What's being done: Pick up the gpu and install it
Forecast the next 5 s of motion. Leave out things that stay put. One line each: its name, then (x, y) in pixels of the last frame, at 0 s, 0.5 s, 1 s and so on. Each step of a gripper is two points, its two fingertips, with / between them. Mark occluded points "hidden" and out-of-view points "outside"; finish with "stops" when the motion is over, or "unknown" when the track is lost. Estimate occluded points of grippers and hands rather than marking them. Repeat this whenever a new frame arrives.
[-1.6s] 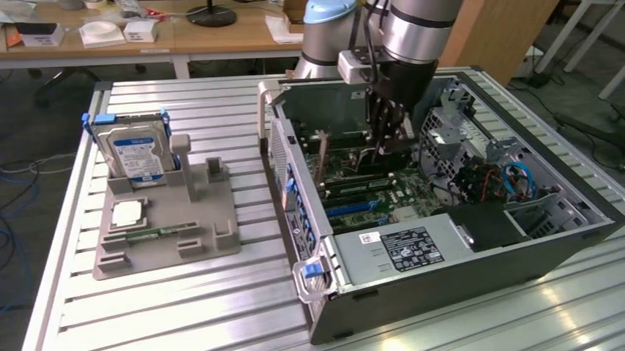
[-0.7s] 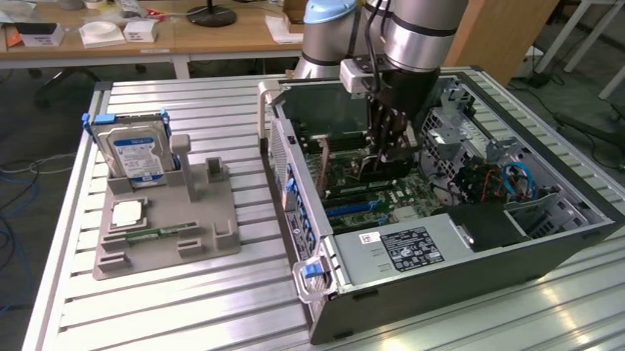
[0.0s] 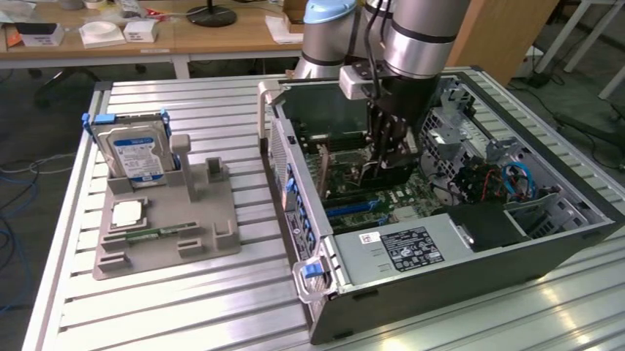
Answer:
graphics card with black heatsink: (368, 175) (364, 180) (361, 183) (361, 185) (360, 186) (360, 188) stops
gripper: (376, 169)/(380, 176) (371, 173)/(374, 180) (368, 177)/(372, 184) (366, 181)/(370, 188) (366, 182)/(370, 189) (366, 182)/(370, 189) (366, 182)/(370, 189) (364, 183)/(368, 190) stops

